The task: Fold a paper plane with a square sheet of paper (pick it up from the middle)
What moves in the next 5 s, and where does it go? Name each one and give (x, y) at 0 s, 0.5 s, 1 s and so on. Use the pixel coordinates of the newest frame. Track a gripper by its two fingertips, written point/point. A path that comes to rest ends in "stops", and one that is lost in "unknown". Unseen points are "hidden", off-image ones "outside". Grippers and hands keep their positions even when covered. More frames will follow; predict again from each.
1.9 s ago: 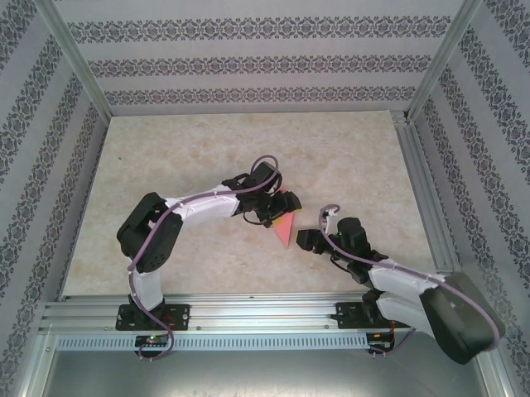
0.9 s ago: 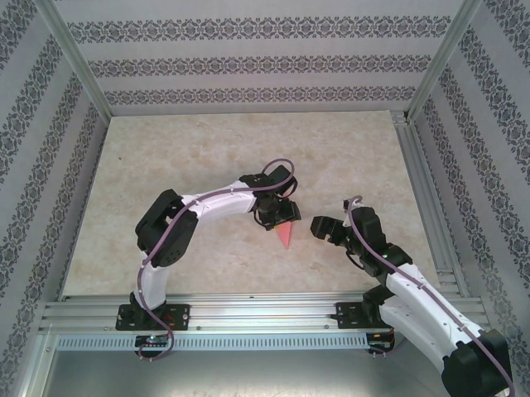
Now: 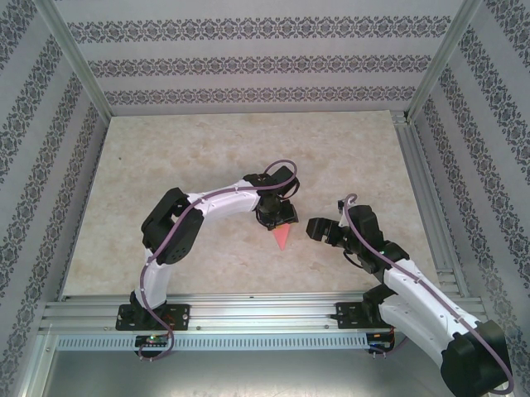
robot's left gripper: (280, 228)/(292, 224) (279, 228)/(292, 225) (278, 231)/(289, 228) (281, 230)/(287, 228) (282, 227)/(283, 227) (280, 230)/(281, 230) (283, 225)/(284, 224) (284, 223)/(285, 223) (282, 224)/(287, 221) (278, 227)/(288, 220) (275, 228)/(283, 223)
robot's right gripper: (308, 225)/(328, 229) (306, 221)/(316, 227) (294, 210)/(299, 214) (286, 205)/(290, 209) (285, 208)/(291, 214) (291, 211)/(298, 215) (289, 239)/(296, 239) (284, 241)/(289, 240) (284, 240)/(284, 240) stops

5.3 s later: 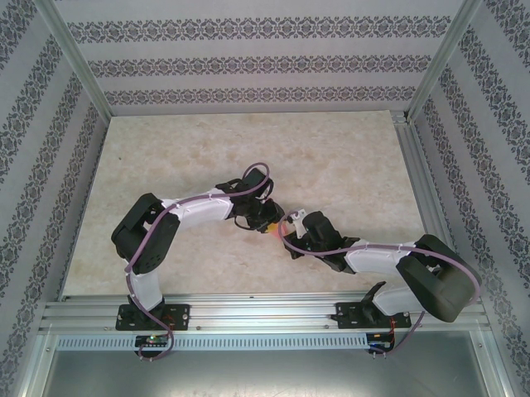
robot's right gripper: (283, 239)/(284, 238) (282, 238)/(284, 237) (282, 238)/(282, 238) (282, 241)/(284, 239) (292, 235)/(299, 235) (283, 234)/(286, 235) (280, 235)/(287, 239) (279, 240)/(283, 241) (284, 234)/(293, 236) (285, 220)/(289, 222) (279, 226)/(281, 228)

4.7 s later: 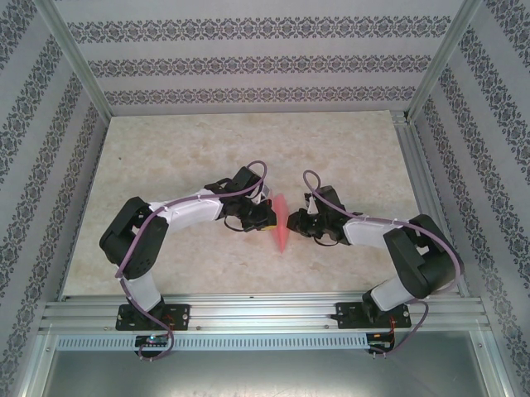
pink folded paper: (279, 220) (271, 218) (275, 218) (280, 218) (280, 215) (281, 218) (286, 223) (291, 218) (297, 213) stops
robot's left gripper: (275, 226)/(276, 226) (277, 225)/(278, 224) (279, 226)/(280, 226) (283, 226)/(284, 225) (286, 220)/(286, 220) (287, 225)/(288, 225) (288, 233)/(289, 233) (287, 224)/(288, 224) (291, 222)/(292, 221) stops
robot's right gripper: (286, 225)/(289, 226) (274, 225)/(276, 227) (279, 229)/(282, 231) (289, 229)/(291, 230) (282, 227)/(285, 228) (283, 229)/(286, 230) (296, 230)/(301, 232) (298, 226)/(302, 227) (306, 229)/(313, 231) (300, 213)/(307, 216) (297, 213)/(306, 217)

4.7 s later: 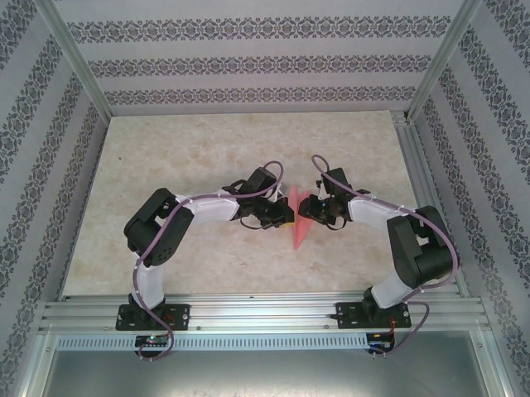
pink folded paper: (300, 213) (294, 213) (288, 211) (285, 212) (286, 218) (285, 221) (285, 223) (286, 221) stops
robot's right gripper: (300, 213)/(308, 216) (295, 213)/(300, 216) (289, 210)/(291, 211) (284, 216)/(286, 217) (292, 221)/(298, 224) (304, 224)/(309, 227) (293, 238)/(299, 241) (289, 239)/(293, 240) (290, 237)/(291, 238) (291, 238)/(297, 238) (295, 240)/(295, 240)

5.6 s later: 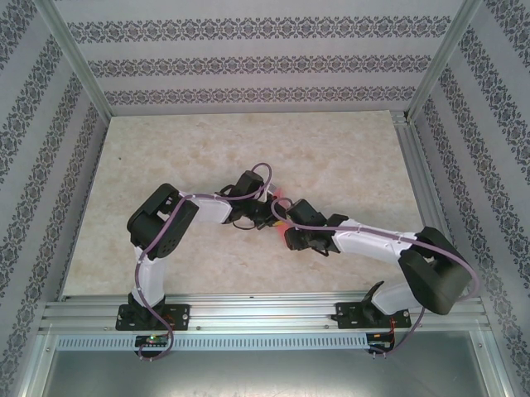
pink folded paper: (280, 218) (275, 215) (272, 211) (268, 210) (265, 209) (261, 208) (260, 208) stops
robot's left gripper: (287, 220)/(288, 220) (283, 220)/(283, 220) (279, 214)/(279, 214) (275, 213)/(275, 213) (271, 211)/(271, 210) (267, 212)/(267, 211) (267, 212)/(267, 211) (267, 212)/(267, 212) (265, 215)/(265, 215) stops
robot's right gripper: (290, 239)/(300, 237) (301, 229)/(306, 231) (288, 227)/(290, 229) (279, 221)/(279, 221) (275, 220)/(278, 223) (267, 224)/(272, 225) (269, 230)/(273, 230) (274, 228)/(275, 227) (273, 233)/(278, 231) (271, 222)/(278, 222) (265, 221)/(266, 222)

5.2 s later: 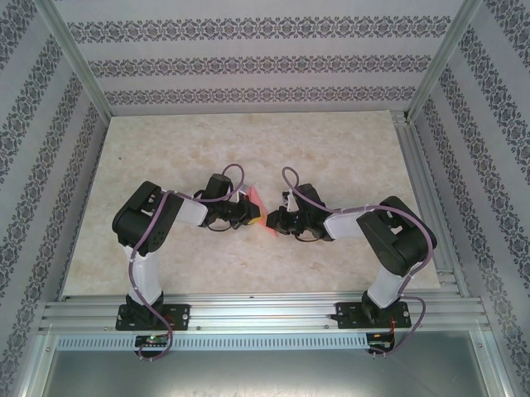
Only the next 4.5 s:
robot's left gripper: (262, 217)/(263, 216) (262, 217)/(262, 217) (262, 217)/(262, 216) (261, 217)/(261, 217) (260, 217)/(261, 217) (260, 218)/(260, 217) (260, 218)/(260, 218) (260, 219)/(260, 218) (260, 218)/(260, 218) (249, 214)/(252, 211)
robot's right gripper: (265, 224)/(266, 225) (266, 223)/(268, 224) (267, 225)/(269, 227) (267, 227)/(269, 228) (266, 231)/(267, 232) (266, 233)/(267, 234) (271, 238)/(272, 239) (270, 231)/(272, 232) (262, 228)/(264, 229) (262, 228)/(264, 229)

